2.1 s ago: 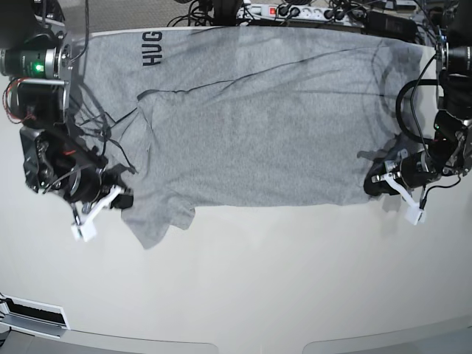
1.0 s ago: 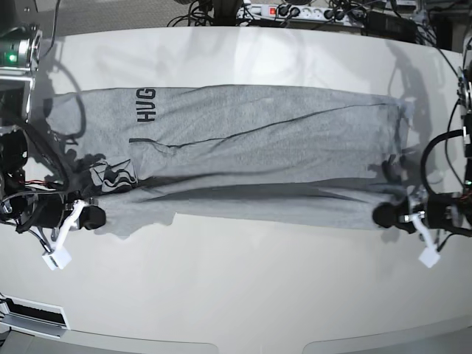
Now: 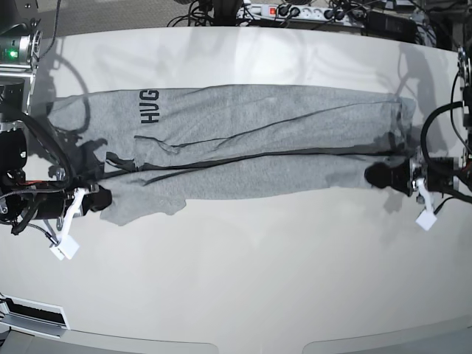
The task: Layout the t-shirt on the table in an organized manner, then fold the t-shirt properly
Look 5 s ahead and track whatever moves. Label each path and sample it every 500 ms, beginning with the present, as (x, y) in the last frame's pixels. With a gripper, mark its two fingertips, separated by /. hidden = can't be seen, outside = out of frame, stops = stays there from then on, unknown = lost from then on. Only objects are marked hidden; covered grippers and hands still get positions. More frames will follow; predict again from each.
grey t-shirt: (223, 145) (225, 143) (223, 135) (222, 135) (222, 135) (223, 135) (224, 134) (226, 132) (231, 128) (227, 131) (220, 140)
robot's left gripper: (374, 175)/(373, 176) (396, 171)/(396, 171) (390, 128)/(388, 129) (391, 119)/(383, 124) (368, 121)/(360, 126) stops
robot's right gripper: (112, 201)/(110, 202) (105, 191)/(103, 192) (107, 170)/(104, 171) (101, 214)/(86, 220) (130, 199)/(110, 203) (141, 185)/(123, 188) (152, 187)/(134, 190) (143, 198)/(141, 199) (133, 163)/(131, 165) (125, 175)/(123, 176) (126, 199)/(103, 211)

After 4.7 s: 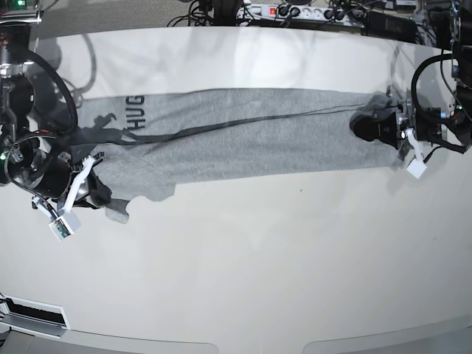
robot's right gripper: (115, 200)/(113, 201) (124, 207)/(100, 218) (116, 195)/(94, 198) (117, 213)/(94, 216) (127, 197)/(105, 202) (130, 199)/(113, 204) (122, 201)/(120, 201) (124, 203)/(120, 205) (130, 201)/(110, 207) (129, 209)/(119, 212) (129, 209)/(128, 209)

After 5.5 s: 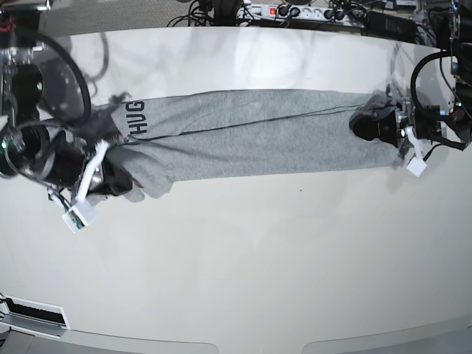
robot's left gripper: (368, 120)/(360, 125) (368, 120)/(360, 125) (396, 135)/(390, 141) (456, 156)/(453, 165) (451, 140)/(447, 149) (450, 141)/(447, 150) (450, 141)/(447, 151) (450, 141)/(447, 150) (450, 141)/(447, 150) (451, 141)/(447, 150) (445, 140)/(442, 149)
robot's right gripper: (135, 184)/(134, 185) (119, 135)/(117, 136) (100, 127)/(99, 128) (93, 149)/(87, 153) (79, 183)/(71, 185) (107, 191)/(87, 189) (103, 202)/(83, 199) (81, 193)/(79, 192) (59, 182)/(57, 181) (83, 217)/(74, 216) (110, 158)/(109, 158)

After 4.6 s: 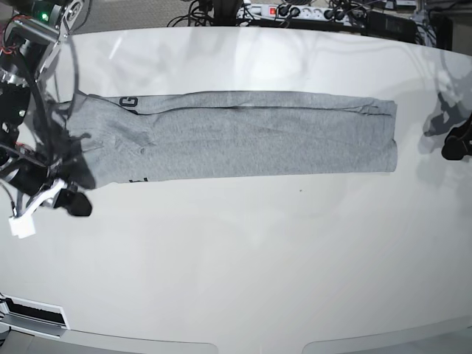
grey t-shirt: (218, 139) (218, 139) (218, 139) (218, 139) (218, 139) (218, 139) (221, 139) (247, 139) (283, 138) (288, 138) (260, 137)
robot's left gripper: (450, 141)/(447, 150) (437, 140)/(434, 149) (407, 135)/(400, 142) (380, 137)/(370, 141) (404, 139)/(392, 141) (370, 122)/(360, 124) (375, 128)/(373, 128) (402, 133)/(400, 133) (438, 140)/(436, 139) (440, 149)/(438, 149) (379, 144)/(378, 143)
robot's right gripper: (89, 214)/(89, 214) (118, 150)/(117, 150) (118, 149)/(117, 149) (118, 149)/(117, 149) (118, 149)/(117, 149) (118, 151)/(117, 152) (118, 151)/(117, 152) (130, 170)/(129, 170) stops

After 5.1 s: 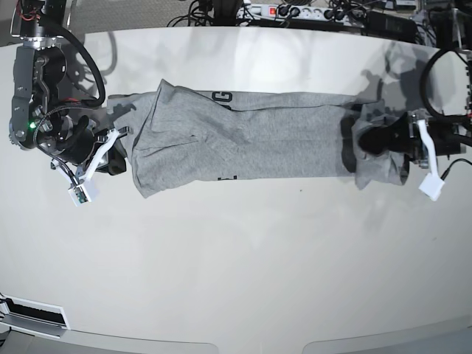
grey t-shirt: (254, 137) (241, 138) (241, 139) (241, 139) (241, 139) (241, 139) (242, 139) (243, 139) (242, 139) (225, 145) (216, 151)
robot's left gripper: (370, 144)/(368, 143) (327, 146)/(325, 145) (329, 161)/(316, 153) (357, 167)/(356, 167) (379, 171)/(379, 171) stops
robot's right gripper: (130, 170)/(129, 171) (130, 170)/(129, 171) (130, 171)/(129, 171) (102, 204)/(89, 206) (106, 149)/(91, 144) (127, 150)/(119, 141) (160, 147)/(145, 148) (165, 152)/(152, 151) (159, 159)/(148, 155) (135, 166)/(134, 166) (104, 196)/(101, 198)

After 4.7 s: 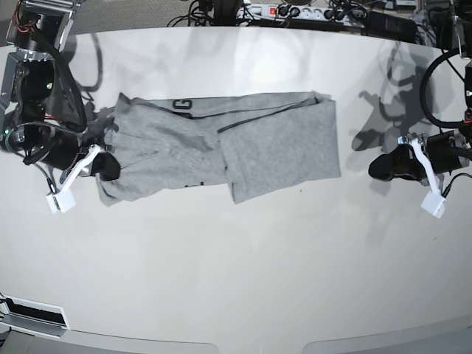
grey t-shirt: (219, 148) (214, 153) (220, 156) (247, 150) (259, 141) (259, 141) (260, 141) (263, 142) (273, 142) stops
robot's left gripper: (379, 170)/(379, 170) (373, 170)/(373, 170) (369, 170)/(369, 170) (368, 167)/(367, 167) (369, 164)/(369, 163) (370, 165)/(370, 164) (371, 167)/(370, 167) (371, 167)/(370, 167) (371, 168)/(370, 168) (377, 182)/(377, 182) (318, 147)/(318, 147)
robot's right gripper: (121, 177)/(118, 177) (117, 199)/(114, 201) (271, 176)/(267, 179) (351, 154)/(335, 176) (334, 194)/(299, 240) (318, 167)/(299, 190) (294, 183)/(273, 202) (305, 184)/(303, 187) (353, 174)/(351, 177) (338, 181)/(319, 214) (240, 225)/(239, 226)

